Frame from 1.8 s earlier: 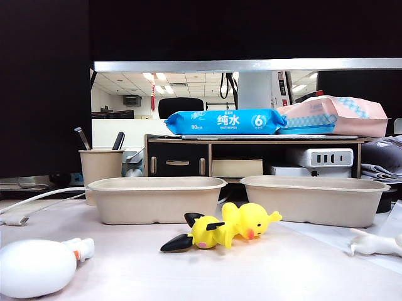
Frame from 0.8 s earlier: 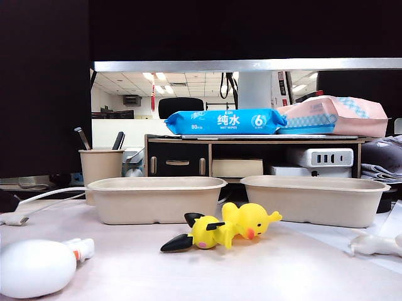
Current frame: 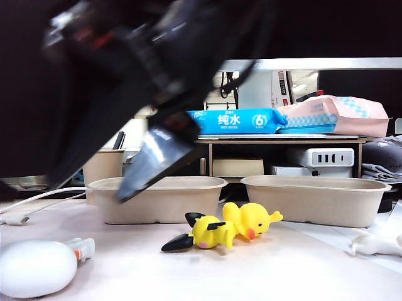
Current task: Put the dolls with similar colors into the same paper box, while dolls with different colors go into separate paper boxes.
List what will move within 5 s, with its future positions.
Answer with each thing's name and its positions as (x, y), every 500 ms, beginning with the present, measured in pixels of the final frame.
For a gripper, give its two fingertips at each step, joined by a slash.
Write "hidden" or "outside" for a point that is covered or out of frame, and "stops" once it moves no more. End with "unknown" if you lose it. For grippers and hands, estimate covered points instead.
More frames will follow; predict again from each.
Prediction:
white big-headed doll with orange collar: (41, 267) (41, 267) (41, 267) (40, 267) (37, 267) (54, 257) (90, 225) (189, 142) (271, 139) (307, 169) (316, 196)
robot's left gripper: (25, 201)/(25, 201) (11, 169)/(11, 169) outside outside outside outside outside (27, 174)/(27, 174) (32, 184)/(32, 184) (32, 190)/(32, 190) (32, 190)/(32, 190)
robot's right gripper: (55, 180)/(120, 199) (36, 170)/(112, 188) (38, 225)/(106, 241) (9, 253)/(81, 271) (18, 262)/(64, 271) (37, 251)/(53, 254) (83, 230)/(94, 230) (165, 131)/(172, 133) (267, 139)/(273, 139) (278, 143)/(292, 143) (230, 148)/(245, 150)

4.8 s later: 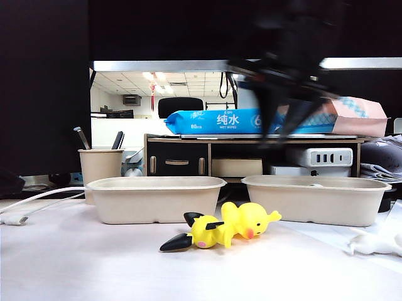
yellow Pichu doll with black ears: (203, 233) (203, 233) (203, 233) (204, 232) (203, 231) (189, 232) (178, 234) (178, 235) stops
yellow duck doll: (248, 220) (248, 220) (248, 220) (249, 220) (244, 218) (230, 221) (220, 222) (220, 222) (222, 221) (236, 218) (236, 218)
robot's left gripper: (32, 190)/(32, 190) (34, 189)/(34, 189) (40, 198)/(40, 198) (39, 207)/(39, 207) stops
robot's right gripper: (262, 147)/(276, 150) (182, 152)/(219, 152) (200, 197)/(247, 186) (202, 241)/(252, 215) (196, 238)/(243, 209) (171, 252)/(223, 217) (149, 205)/(207, 182) (110, 205)/(176, 190) (126, 259)/(189, 230) (163, 265)/(216, 233) (172, 255)/(201, 238)

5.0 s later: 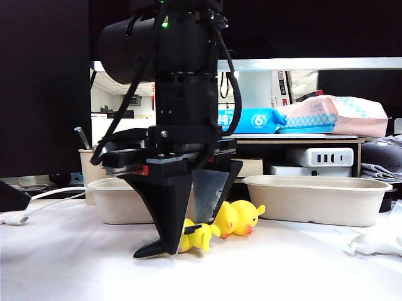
yellow Pichu doll with black ears: (180, 237) (176, 230) (164, 206) (127, 146) (125, 146) (128, 183) (130, 204) stops
yellow duck doll: (236, 218) (236, 218) (236, 218) (236, 218) (236, 218) (236, 218) (236, 218) (236, 218) (237, 218) (236, 218) (234, 206)
beige paper box: (157, 199) (157, 199) (157, 199) (157, 199) (156, 200) (152, 200) stops
robot's left gripper: (39, 207)/(39, 207) (39, 207)/(39, 207) (24, 180)/(24, 180) outside outside outside (25, 205)/(25, 205) (32, 220)/(32, 220) stops
robot's right gripper: (171, 256)/(201, 238) (179, 251)/(196, 241) (165, 225)/(178, 219) (126, 143)/(138, 143) (126, 157)/(137, 157) (119, 160)/(141, 161) (170, 156)/(191, 155) (224, 211)/(264, 192) (205, 227)/(249, 207) (210, 245)/(248, 225) (221, 241)/(246, 227)

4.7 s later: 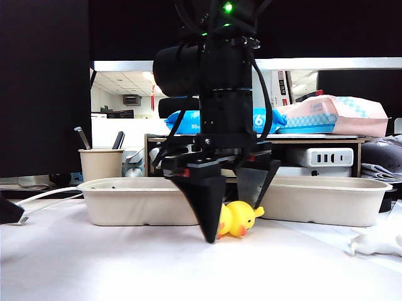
yellow duck doll: (235, 219) (234, 197) (205, 167) (163, 148) hidden hidden hidden hidden hidden hidden hidden
robot's left gripper: (32, 220)/(32, 220) (29, 201)/(29, 201) (6, 156)/(6, 156) outside outside (36, 211)/(36, 211) (37, 206)/(37, 206) (51, 245)/(51, 245) (47, 271)/(47, 271) stops
robot's right gripper: (211, 244)/(247, 226) (221, 240)/(246, 226) (180, 154)/(205, 150) (140, 160)/(167, 159) (133, 163)/(171, 160) (222, 135)/(252, 128) (327, 186)/(357, 174) (357, 236)/(384, 216) (358, 229)/(384, 217) (360, 248)/(383, 234) (365, 262)/(387, 246)

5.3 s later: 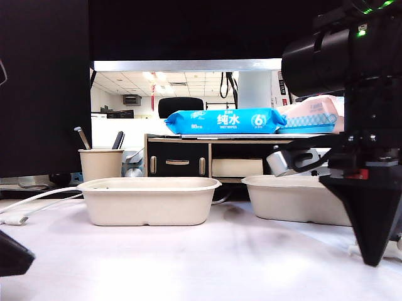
small white animal doll: (379, 248) (376, 251) (325, 185) (305, 154) hidden hidden hidden hidden hidden hidden hidden
robot's left gripper: (48, 268)/(48, 268) (49, 264)/(49, 264) (51, 223)/(51, 223) (42, 167)/(42, 167) (36, 147)/(36, 147) outside outside stops
robot's right gripper: (372, 266)/(387, 253) (375, 263)/(383, 256) (322, 203)/(333, 200) (310, 163)/(321, 160) (320, 174)/(340, 167) (288, 81)/(289, 82) outside outside outside outside outside

